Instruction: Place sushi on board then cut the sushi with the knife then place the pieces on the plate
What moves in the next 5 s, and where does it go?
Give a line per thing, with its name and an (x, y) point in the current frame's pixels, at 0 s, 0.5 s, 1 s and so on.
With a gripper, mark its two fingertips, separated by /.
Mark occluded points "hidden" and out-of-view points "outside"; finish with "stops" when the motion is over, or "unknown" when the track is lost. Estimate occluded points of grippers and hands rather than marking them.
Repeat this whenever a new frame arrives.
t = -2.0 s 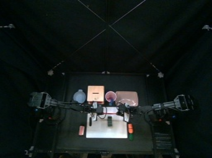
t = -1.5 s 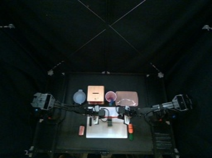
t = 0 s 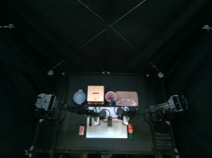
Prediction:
dark green sushi piece: (110, 118) (110, 116) (110, 114) stops

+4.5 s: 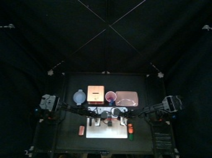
red toy knife: (112, 119) (113, 120) (113, 123) (113, 123) (113, 123) (112, 123) (112, 123) (112, 124) (112, 126) (113, 125) (115, 124)
left gripper: (107, 118)/(107, 120) (106, 119)/(106, 121) (106, 122)/(106, 123) (106, 122)/(106, 124) (106, 122)/(106, 124) (107, 123)/(107, 124) (107, 123)/(107, 124) (107, 123)/(107, 124) (106, 125)/(106, 126) (105, 124)/(105, 125) (103, 122)/(103, 123)
right gripper: (117, 118)/(117, 120) (118, 120)/(118, 121) (117, 122)/(117, 124) (117, 122)/(117, 124) (117, 122)/(117, 124) (117, 123)/(117, 124) (117, 123)/(117, 124) (116, 123)/(116, 125) (116, 125)/(116, 126) (117, 125)/(117, 126) (120, 123)/(120, 125)

